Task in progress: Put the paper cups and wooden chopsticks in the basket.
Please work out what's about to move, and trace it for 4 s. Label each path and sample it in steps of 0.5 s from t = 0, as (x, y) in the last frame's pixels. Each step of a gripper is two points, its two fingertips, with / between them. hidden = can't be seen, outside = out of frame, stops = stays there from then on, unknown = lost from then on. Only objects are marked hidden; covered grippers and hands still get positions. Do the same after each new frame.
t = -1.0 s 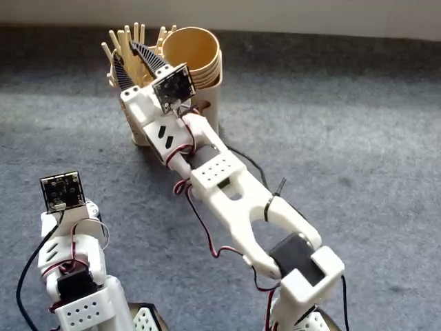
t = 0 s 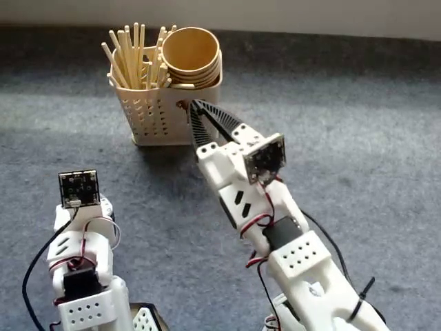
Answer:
left gripper: (95, 223)/(99, 222) (109, 223)/(112, 223) (111, 223)/(114, 223) (114, 228)/(118, 229) (118, 236)/(121, 236) (122, 243)/(125, 243) (122, 244)/(126, 245) stops
right gripper: (191, 102)/(195, 100) (232, 131)/(235, 131) (247, 153)/(250, 153) (254, 183)/(258, 183) (261, 216)/(265, 215) (268, 249)/(271, 248) stops

